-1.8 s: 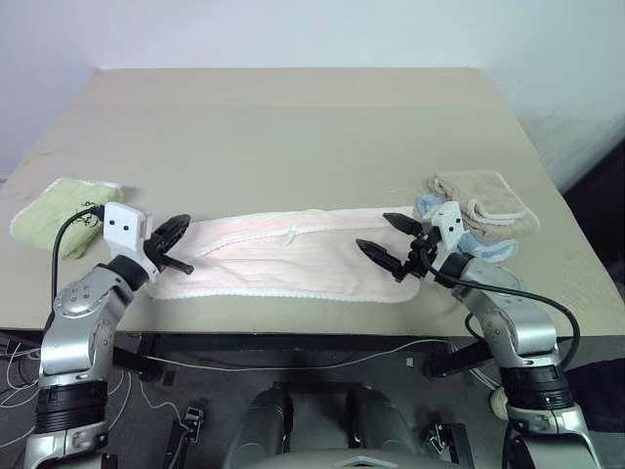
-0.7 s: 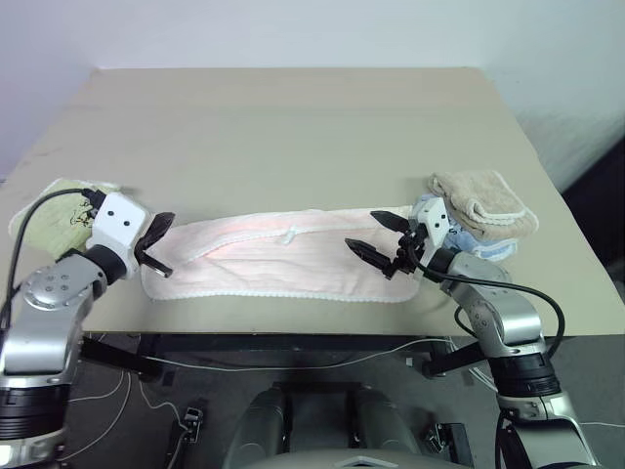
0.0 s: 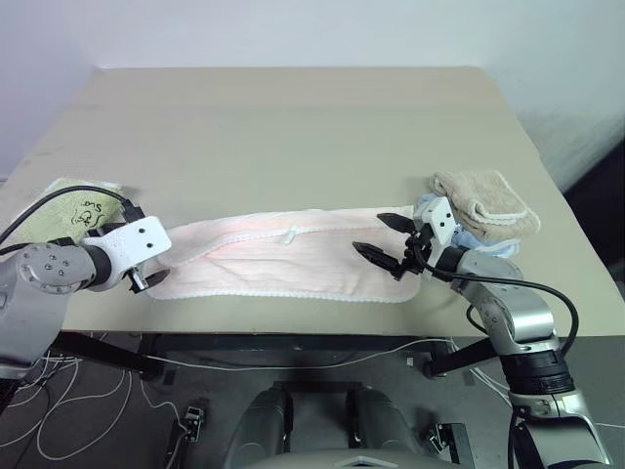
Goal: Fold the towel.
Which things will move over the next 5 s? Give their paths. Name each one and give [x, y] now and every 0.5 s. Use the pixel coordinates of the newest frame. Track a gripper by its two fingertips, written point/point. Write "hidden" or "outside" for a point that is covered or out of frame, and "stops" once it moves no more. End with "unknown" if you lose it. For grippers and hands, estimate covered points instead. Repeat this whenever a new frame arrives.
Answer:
pink towel: [284, 256] [284, 256] [284, 256] [283, 255] [283, 255] [283, 254] [283, 254] [281, 250] [283, 175] [290, 181] [291, 248]
left gripper: [156, 242]/[169, 272] [169, 241]/[179, 272] [176, 250]/[180, 259] [175, 231]/[177, 235] [169, 222]/[172, 225] [169, 220]/[172, 223] [170, 220]/[173, 223] [167, 196]/[170, 200] [134, 136]/[137, 140] [132, 189]/[135, 193] [139, 279]/[142, 283]
right gripper: [376, 215]/[353, 242] [379, 212]/[353, 239] [380, 210]/[353, 238] [385, 200]/[364, 237] [395, 197]/[383, 238] [405, 188]/[395, 228] [403, 200]/[401, 218] [406, 196]/[407, 203] [436, 136]/[436, 142] [447, 178]/[446, 184] [446, 280]/[444, 288]

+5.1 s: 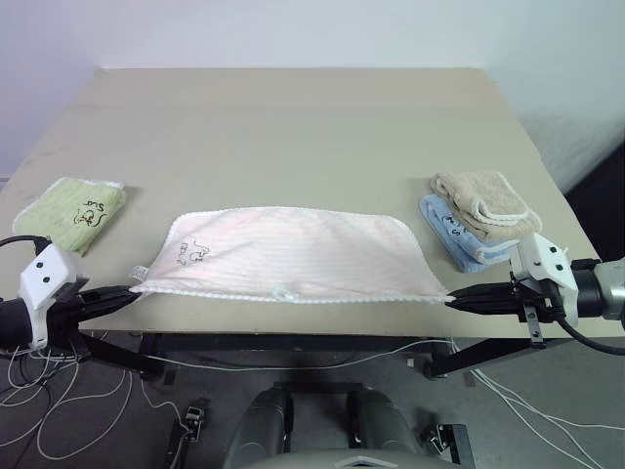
pink towel: [291, 257] [292, 242] [294, 232] [293, 232] [293, 232] [294, 232] [293, 232] [295, 231] [315, 227] [305, 227] [283, 227]
left gripper: [138, 289]/[141, 293] [146, 225]/[149, 229] [172, 199]/[175, 203] [174, 204]/[191, 222] [135, 188]/[173, 210] [174, 206]/[200, 242] [226, 232]/[244, 270] [230, 232]/[250, 269] [232, 231]/[253, 268] [237, 234]/[258, 270] [245, 235]/[266, 270]
right gripper: [447, 295]/[445, 303] [434, 235]/[432, 241] [422, 208]/[419, 215] [417, 204]/[412, 226] [451, 159]/[424, 198] [394, 242]/[397, 248] [393, 249]/[402, 277] [402, 247]/[406, 259] [433, 235]/[435, 242] [408, 215]/[409, 220] [336, 219]/[337, 223]

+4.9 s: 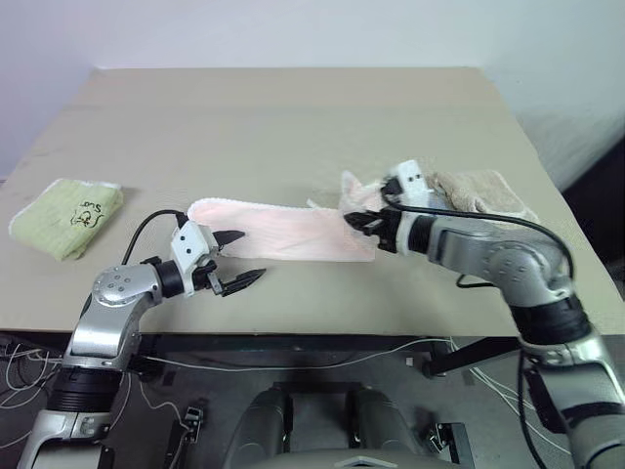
pink towel: [285, 227] [275, 228] [275, 229] [275, 229] [275, 230] [276, 230] [277, 230] [255, 226] [252, 219] [269, 223] [277, 226]
left gripper: [245, 234]/[267, 269] [242, 239]/[265, 275] [229, 232]/[257, 263] [217, 236]/[234, 259] [204, 241]/[211, 256] [198, 234]/[199, 246] [204, 225]/[205, 231] [177, 214]/[178, 218] [201, 191]/[203, 195] [268, 219]/[271, 223] [299, 233]/[302, 236]
right gripper: [344, 215]/[345, 219] [306, 237]/[308, 241] [320, 208]/[309, 221] [317, 203]/[310, 213] [314, 198]/[311, 204] [316, 190]/[315, 193] [323, 184]/[321, 189] [328, 186]/[326, 191] [333, 186]/[331, 191] [338, 188]/[337, 192] [340, 190]/[338, 194]

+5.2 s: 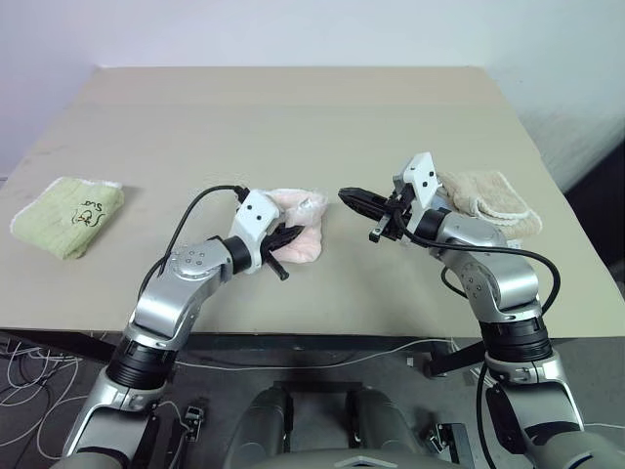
pink towel: [277, 226] [277, 226] [277, 227] [277, 227] [277, 228] [278, 229] [287, 229] [302, 228] [262, 196] [212, 156] [133, 132]
left gripper: [301, 225]/[304, 228] [294, 220]/[315, 241] [232, 191]/[256, 202] [223, 197]/[237, 205] [213, 202]/[218, 207] [223, 228]/[221, 234] [239, 219]/[237, 228] [282, 221]/[280, 228] [247, 187]/[246, 193] [203, 145]/[203, 151] [110, 118]/[111, 125]
right gripper: [340, 190]/[338, 193] [338, 190]/[336, 194] [323, 193]/[321, 198] [324, 199]/[323, 203] [326, 204]/[324, 208] [327, 207]/[325, 211] [327, 207]/[325, 211] [330, 205]/[328, 209] [341, 189]/[339, 192] [357, 168]/[355, 172] [365, 154]/[363, 158]

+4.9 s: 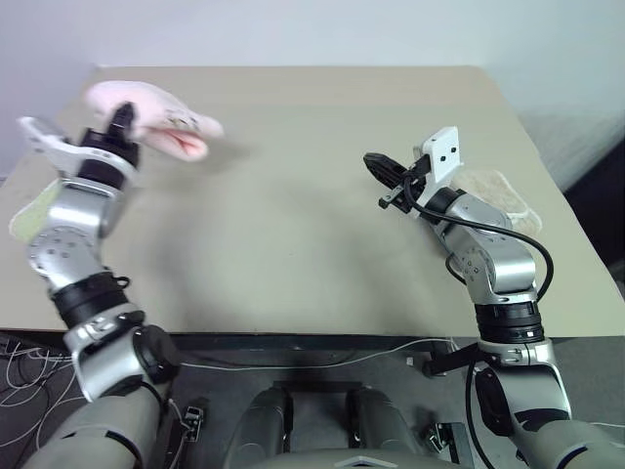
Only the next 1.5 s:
pink towel: [152, 118] [57, 188] [57, 203] [60, 203]
left gripper: [129, 103]/[130, 109] [33, 182]/[34, 189] [34, 213]/[35, 222] [62, 236]/[63, 252]
right gripper: [365, 153]/[363, 158] [365, 154]/[363, 159] [361, 159]/[358, 163] [356, 163]/[355, 167]

